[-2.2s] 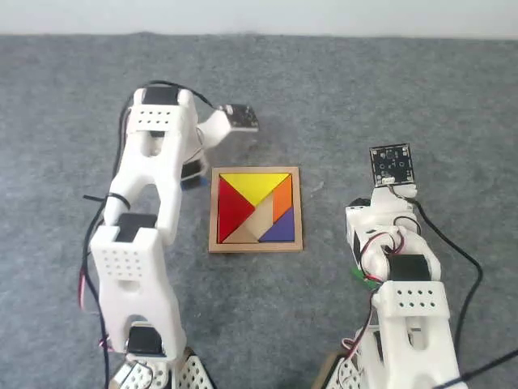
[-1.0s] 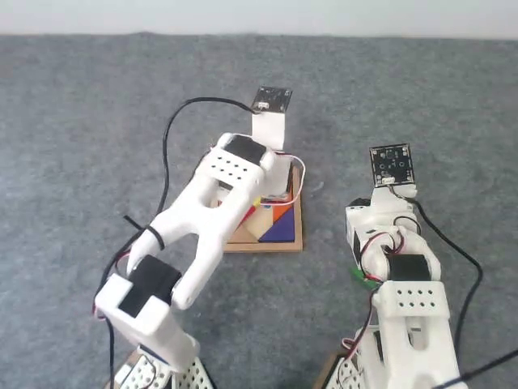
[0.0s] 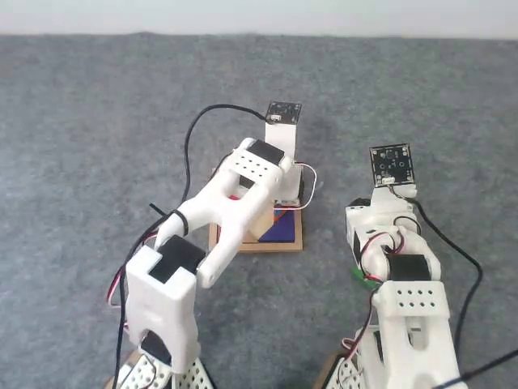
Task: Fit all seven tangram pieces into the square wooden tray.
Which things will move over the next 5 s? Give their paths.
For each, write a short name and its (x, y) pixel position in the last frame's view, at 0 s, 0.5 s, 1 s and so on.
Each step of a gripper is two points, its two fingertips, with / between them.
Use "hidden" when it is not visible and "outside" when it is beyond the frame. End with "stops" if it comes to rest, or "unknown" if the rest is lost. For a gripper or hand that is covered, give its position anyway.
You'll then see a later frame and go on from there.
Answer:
left gripper: (263, 204)/(282, 206) (262, 203)/(282, 205) (252, 195)/(274, 197) (236, 185)/(260, 188) (209, 177)/(232, 176) (179, 170)/(201, 165) (161, 166)/(182, 158) stops
right gripper: (359, 205)/(383, 203) (359, 205)/(383, 203) (359, 205)/(383, 203) (359, 205)/(383, 203) (356, 233)/(379, 222) (352, 267)/(374, 247) (353, 286)/(374, 262) (359, 282)/(379, 262) (360, 271)/(378, 252) (357, 250)/(376, 231) (318, 230)/(336, 211)

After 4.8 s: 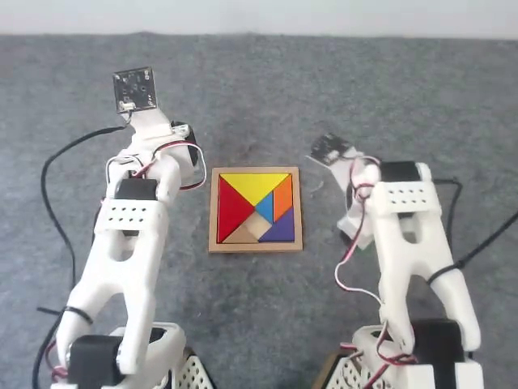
left gripper: (161, 166)/(182, 158) (145, 167)/(166, 158) (128, 169)/(148, 157) (127, 169)/(147, 157) (127, 169)/(147, 157) (127, 169)/(147, 157) (127, 169)/(147, 157) (127, 168)/(147, 157) (128, 168)/(147, 158) (128, 168)/(147, 158) (138, 172)/(153, 166)
right gripper: (355, 236)/(375, 217) (282, 228)/(301, 209) (255, 227)/(273, 209) (248, 226)/(266, 207) (248, 228)/(266, 210) (245, 233)/(263, 216) (245, 233)/(264, 216) (254, 227)/(274, 210) (271, 217)/(291, 201) (287, 207)/(307, 192) (298, 196)/(315, 186)

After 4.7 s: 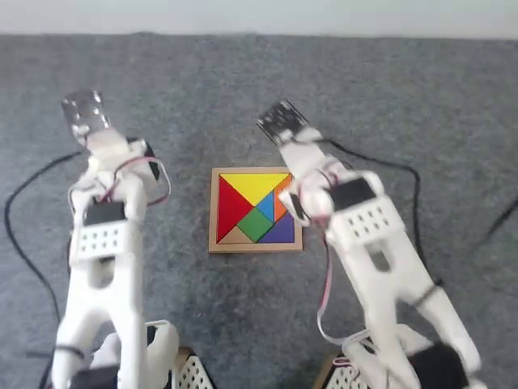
left gripper: (128, 168)/(146, 158) (145, 175)/(157, 171) (152, 195)/(161, 195) (152, 223)/(160, 224) (130, 234)/(137, 234) (125, 235)/(132, 235) stops
right gripper: (294, 203)/(314, 189) (301, 192)/(315, 184) (303, 187)/(315, 181) (302, 186)/(314, 180) (306, 184)/(316, 180) (337, 208)/(348, 203) (375, 237)/(387, 232) (378, 240)/(388, 236) (380, 242)/(389, 239) stops

